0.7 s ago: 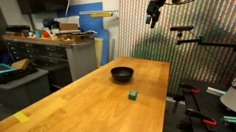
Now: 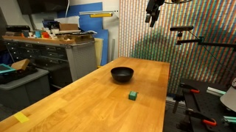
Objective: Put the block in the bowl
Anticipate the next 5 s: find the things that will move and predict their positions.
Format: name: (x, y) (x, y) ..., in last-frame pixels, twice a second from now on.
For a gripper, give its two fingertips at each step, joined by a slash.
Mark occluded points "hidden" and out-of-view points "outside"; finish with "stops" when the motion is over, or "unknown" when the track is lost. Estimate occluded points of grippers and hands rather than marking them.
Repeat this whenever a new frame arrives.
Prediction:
green block: (133, 95) (133, 95) (133, 95) (133, 95) (133, 95) (133, 95) (133, 95) (132, 94) (131, 92) (126, 81) (122, 70)
gripper: (151, 27)/(147, 23) (147, 33)/(143, 30) (140, 47)/(137, 48) (138, 66)/(136, 70) (136, 78)/(134, 84) (137, 86)/(135, 93) (136, 91)/(134, 99) (134, 94)/(132, 100) (132, 93)/(131, 97) (128, 81)/(126, 85) (122, 67)/(119, 70)

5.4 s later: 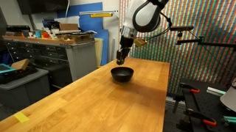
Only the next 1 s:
green block: (120, 62) (120, 68) (121, 74)
gripper: (122, 63)/(119, 65) (122, 68)/(119, 70) (123, 74)/(119, 77)

